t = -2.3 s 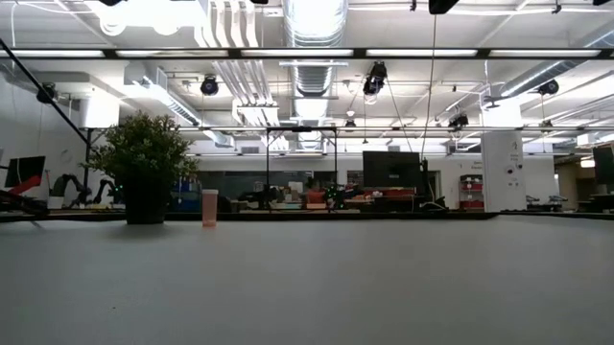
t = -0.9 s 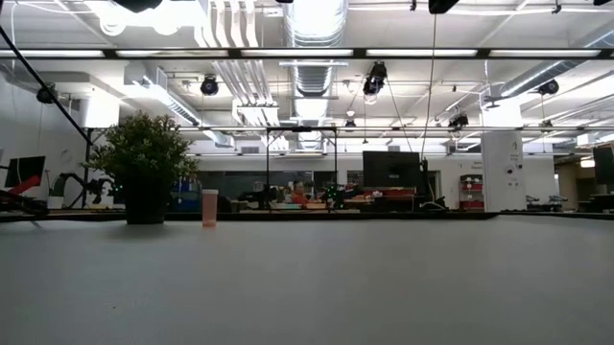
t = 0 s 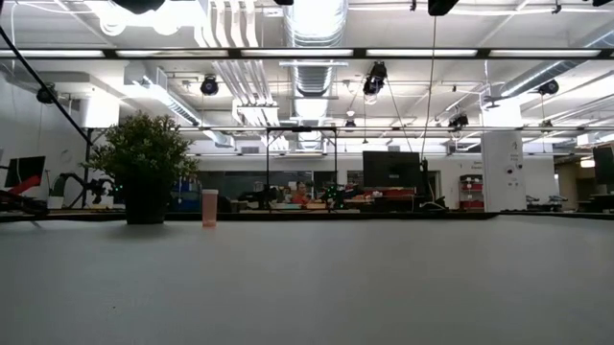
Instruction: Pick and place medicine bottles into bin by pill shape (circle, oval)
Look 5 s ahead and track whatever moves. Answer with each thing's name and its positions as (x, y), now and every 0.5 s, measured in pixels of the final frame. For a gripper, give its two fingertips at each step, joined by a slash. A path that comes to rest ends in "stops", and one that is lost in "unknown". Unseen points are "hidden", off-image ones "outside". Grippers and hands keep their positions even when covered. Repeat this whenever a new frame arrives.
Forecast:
robot's right gripper: outside outside outside outside (381, 25)/(381, 28) (382, 26)/(381, 29) (382, 31)/(381, 34) (382, 31)/(381, 34) (387, 12)/(386, 24) outside outside

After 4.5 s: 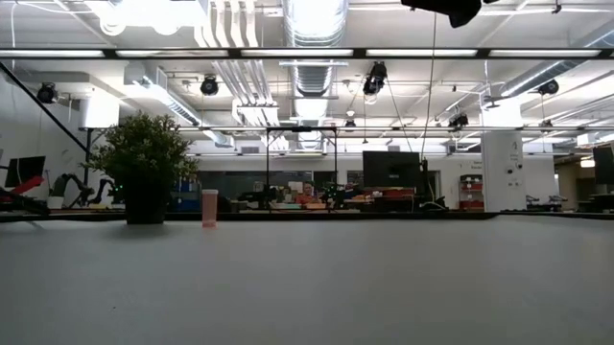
robot's left gripper: outside outside outside outside outside outside outside outside (215, 5)/outside (202, 30)/(199, 29) (187, 22)/(184, 19)
robot's right gripper: outside outside (396, 12)/(393, 24) (397, 13)/(394, 25) (398, 13)/(394, 25) (399, 17)/(395, 29) (399, 18)/(396, 31) (396, 32)/(393, 43) (346, 78)/(352, 87) (292, 109)/(304, 110) (242, 153)/(255, 150)

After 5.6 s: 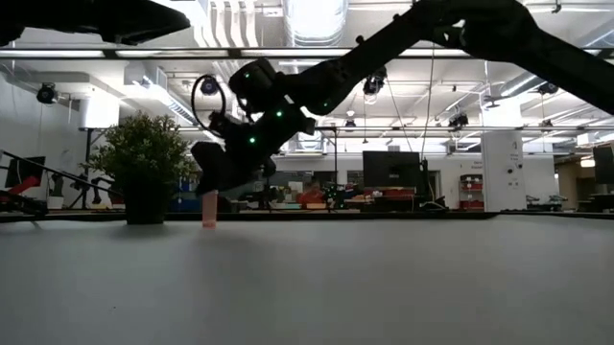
orange medicine bottle: (209, 208) (209, 208) (209, 204) (210, 180) (202, 166) (223, 181) (220, 185) (226, 201) (229, 210) stops
robot's left gripper: (187, 20)/(183, 17) (187, 19)/(183, 15) (187, 16)/(184, 12) (187, 17)/(184, 13) (188, 17)/(185, 13) (195, 13)/(192, 6) (209, 11)/(207, 0) (219, 8)/outside (219, 8)/outside (227, 18)/outside (242, 68)/(239, 44)
robot's right gripper: (217, 174)/(231, 173) (220, 180)/(228, 179) (221, 178)/(227, 177) (221, 152)/(227, 153) (206, 122)/(214, 126) (224, 140)/(231, 143) (221, 150)/(228, 152) (226, 161)/(234, 163) (233, 132)/(244, 137) (352, 30)/(347, 37) outside

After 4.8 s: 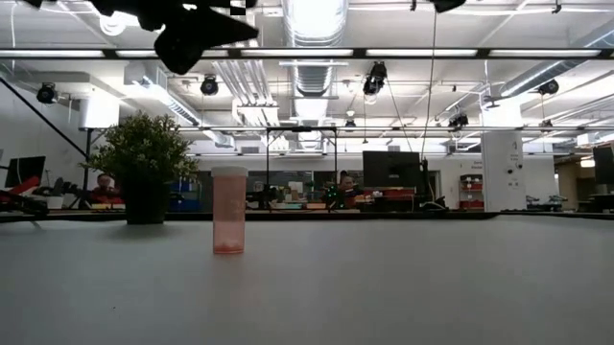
orange medicine bottle: (229, 210) (229, 210) (229, 210) (229, 210) (228, 197) (224, 144) hidden hidden hidden hidden hidden
robot's left gripper: (254, 31)/(253, 7) (224, 105)/(217, 87) (235, 151)/(227, 143) (238, 170)/(232, 169) (236, 171)/(234, 170) (231, 57)/(229, 41) outside outside outside outside outside

